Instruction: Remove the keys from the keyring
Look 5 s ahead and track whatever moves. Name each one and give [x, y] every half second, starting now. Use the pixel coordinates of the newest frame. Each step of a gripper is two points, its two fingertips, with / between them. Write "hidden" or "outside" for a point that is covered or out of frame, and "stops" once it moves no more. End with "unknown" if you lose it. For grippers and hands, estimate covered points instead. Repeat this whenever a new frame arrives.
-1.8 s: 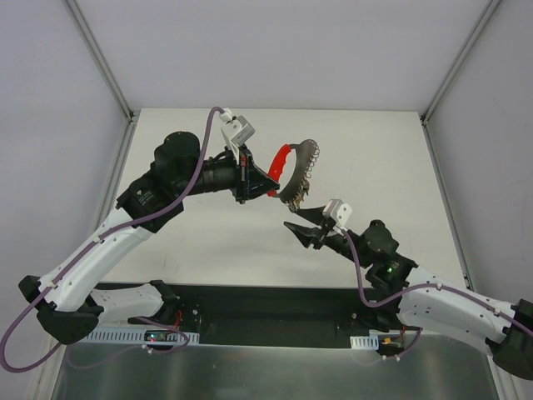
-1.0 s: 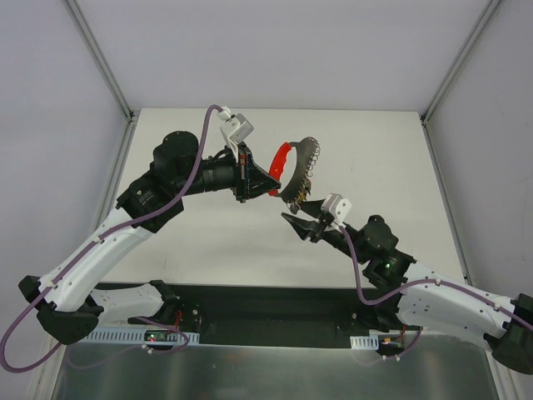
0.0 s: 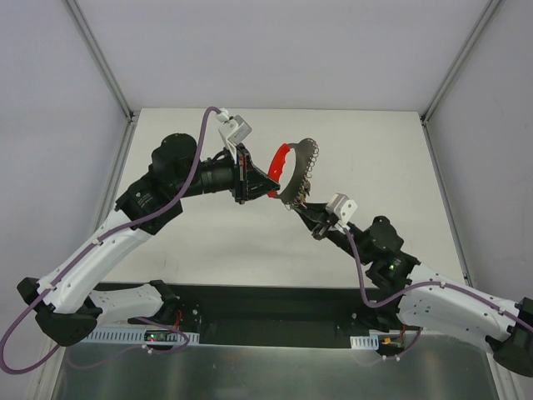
red-handled metal keyring with keys: [295, 173] [295, 182] [295, 191] [300, 215] [305, 240] [299, 238] [292, 222] [301, 228] [302, 227] [297, 219] [294, 213]
robot's left gripper: [280, 183]/[280, 183] [278, 189]/[278, 189] [283, 194]/[283, 194] [270, 194]/[282, 205] [282, 192]/[284, 212] [298, 204]/[293, 224] [302, 211]/[299, 227] [306, 207]/[303, 222] [299, 200]/[299, 217] [295, 197]/[295, 216] [280, 219]/[277, 246]
robot's right gripper: [291, 203]/[291, 203] [301, 207]/[301, 207] [312, 205]/[312, 205] [309, 202]/[309, 202] [304, 207]/[304, 207] [301, 213]/[301, 213] [298, 209]/[298, 209] [302, 203]/[302, 203] [296, 193]/[296, 193] [292, 192]/[292, 192] [295, 187]/[295, 187]

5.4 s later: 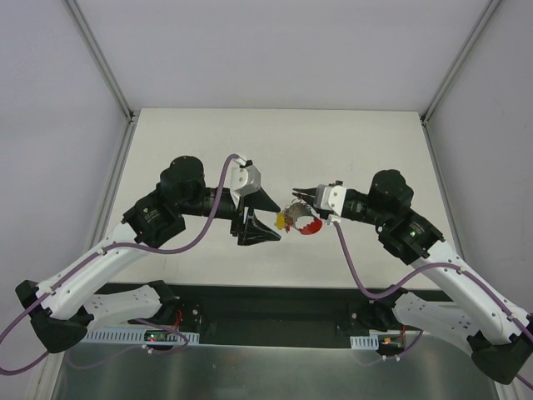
red-handled metal keyring with keys: [300, 217] [294, 220] [302, 216] [300, 221] [290, 226] [294, 222] [304, 215] [306, 252] [296, 245] [298, 238] [305, 236]
robot's left gripper: [281, 211]/[282, 234] [292, 210]/[292, 229] [295, 218]/[294, 227] [285, 219]/[283, 236] [287, 203]/[286, 221] [290, 210]/[290, 220] [292, 230]/[289, 241] [282, 209]/[281, 224] [296, 224]/[293, 237] [298, 228]/[294, 241] [293, 225]/[291, 238]
robot's right gripper: [292, 191]/[292, 191] [291, 192]/[291, 192] [290, 193]/[290, 193] [290, 189]/[290, 189] [291, 200]/[291, 200] [292, 192]/[292, 192] [293, 185]/[293, 185] [294, 217]/[294, 217] [291, 218]/[291, 218] [288, 209]/[288, 209] [286, 205]/[286, 205]

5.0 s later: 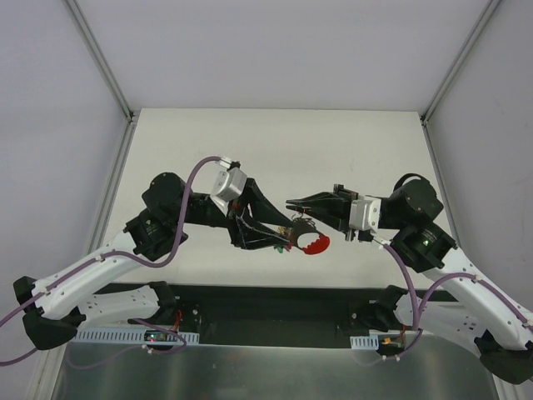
red-handled metal keyring with keys: [305, 236] [301, 238] [295, 238] [292, 242] [292, 240] [291, 228] [290, 225] [286, 227] [282, 227] [287, 232] [292, 237]
robot's left gripper: [294, 225]/[291, 238] [290, 217]/[289, 231] [296, 214]/[296, 228] [294, 215]/[293, 226] [291, 214]/[291, 228] [282, 209]/[281, 229] [279, 209]/[279, 229] [280, 205]/[281, 224] [283, 205]/[284, 224] [285, 213]/[285, 229] [286, 215]/[286, 229]
robot's right gripper: [286, 205]/[286, 205] [286, 208]/[286, 208] [285, 209]/[285, 208] [283, 209]/[283, 209] [281, 206]/[281, 206] [281, 194]/[281, 194] [280, 193]/[280, 193] [279, 196]/[279, 196] [275, 197]/[275, 197] [275, 198]/[275, 198] [274, 207]/[274, 207]

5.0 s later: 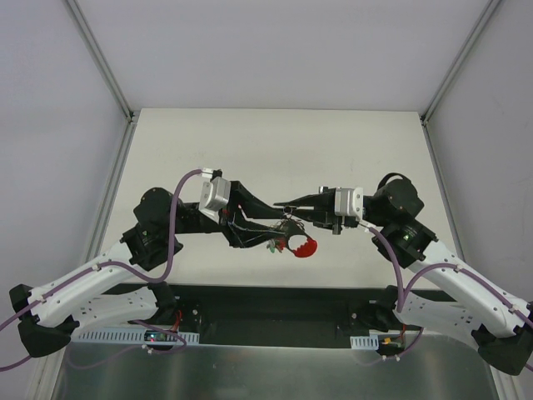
red-handled metal keyring with keys: [292, 238] [287, 242] [294, 235] [296, 229] [296, 227] [293, 229] [290, 232] [295, 231] [300, 231] [298, 228] [296, 225]
robot's left gripper: [286, 216]/[286, 229] [286, 225]/[286, 227] [290, 220]/[290, 220] [294, 212]/[294, 212] [294, 210]/[294, 210] [294, 207]/[294, 207] [295, 206]/[295, 206] [295, 207]/[295, 207] [297, 207]/[297, 207] [299, 200]/[299, 200] [300, 205]/[301, 210]
robot's right gripper: [274, 207]/[274, 207] [273, 209]/[273, 209] [276, 207]/[276, 207] [282, 202]/[282, 200] [285, 200]/[286, 196] [289, 202]/[290, 198] [292, 202]/[292, 202] [288, 201]/[288, 196] [289, 198]/[291, 186] [293, 189]/[293, 187] [292, 192]/[292, 192]

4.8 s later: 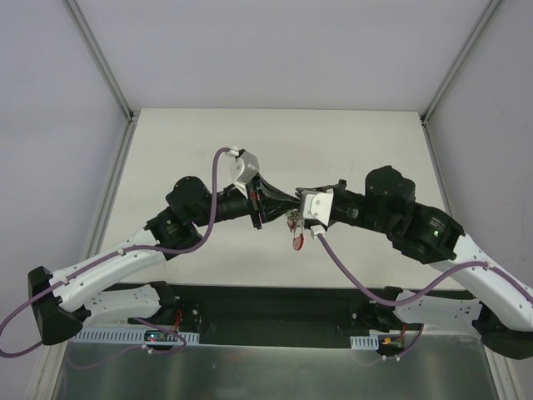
red-handled metal keyring with keys: [297, 226] [296, 225] [295, 226] [297, 224] [297, 224] [295, 226] [292, 228] [289, 231] stops
robot's left gripper: [300, 202]/[300, 202] [299, 206]/[300, 213] [293, 209]/[294, 216] [290, 207]/[290, 213] stops
robot's right gripper: [295, 191]/[295, 191] [288, 193]/[288, 193] [286, 192]/[286, 192] [287, 191]/[287, 191] [287, 191]/[287, 191] [286, 193]/[286, 193] [283, 193]/[283, 193] [285, 197]/[285, 197] [285, 201]/[285, 197] [288, 202]/[288, 194] [288, 198]/[289, 189]

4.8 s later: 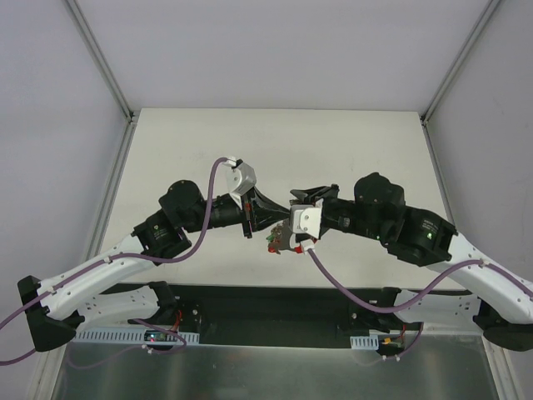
red-handled metal keyring with keys: [289, 233] [290, 230] [290, 226] [291, 224] [294, 228] [295, 239] [291, 247] [291, 249] [290, 250] [290, 250] [294, 255]
robot's left gripper: [290, 210]/[290, 210] [291, 208]/[291, 208] [291, 202]/[291, 202] [292, 202]/[292, 202] [293, 207]/[293, 207] [289, 222]/[289, 222] [287, 231]/[287, 231] [287, 234]/[287, 234] [288, 234]/[288, 234] [287, 234]/[287, 234] [277, 220]/[278, 236]
robot's right gripper: [289, 199]/[290, 192] [288, 197]/[288, 189] [289, 190]/[289, 183] [291, 192]/[291, 177] [292, 189]/[293, 175] [312, 191]/[315, 178] [299, 222]/[298, 213] [296, 229]/[295, 221] [292, 234]/[291, 228] [288, 233]/[288, 233] [294, 238]/[294, 238]

